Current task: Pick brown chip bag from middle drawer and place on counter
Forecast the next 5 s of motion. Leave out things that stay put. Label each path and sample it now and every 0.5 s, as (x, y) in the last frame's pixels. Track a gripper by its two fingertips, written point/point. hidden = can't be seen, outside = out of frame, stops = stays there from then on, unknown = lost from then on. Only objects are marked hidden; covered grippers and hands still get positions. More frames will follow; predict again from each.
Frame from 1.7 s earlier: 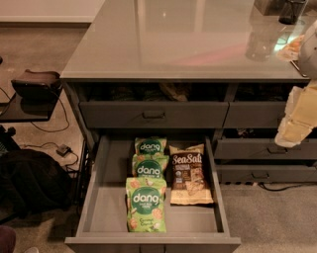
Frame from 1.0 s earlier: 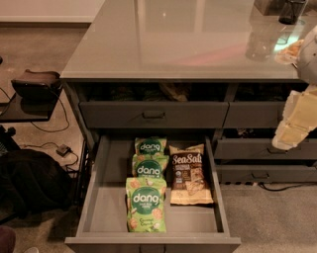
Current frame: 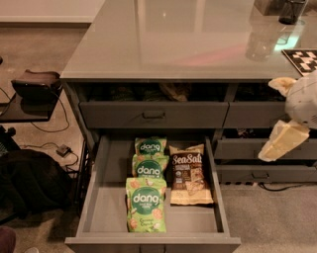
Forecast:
robot gripper: (269, 84)/(262, 158) (256, 100)/(254, 166) (244, 116)/(245, 174) (237, 125)/(236, 178) (231, 130)/(229, 179) (224, 133)/(223, 180) (210, 135)/(211, 182) (197, 139)/(199, 184) (192, 145)/(192, 186) (188, 152)/(187, 189) (186, 157)/(184, 192)

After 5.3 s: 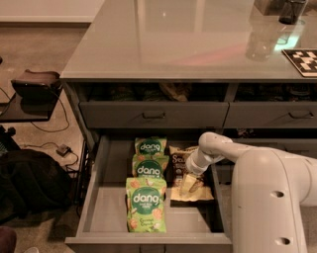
brown chip bag: (190, 174) (190, 174) (189, 174) (189, 174) (188, 171) (193, 172) (198, 171) (201, 163) (196, 153) (187, 143) (179, 131)
robot gripper: (186, 160)/(183, 194) (185, 161)/(184, 191) (185, 164)/(183, 188) (183, 169)/(181, 183) (181, 173)/(181, 176) (185, 168)/(185, 171) (189, 165)/(188, 169) (191, 155)/(190, 161) (188, 144)/(188, 150) (181, 131)/(182, 137) (173, 118)/(175, 122)

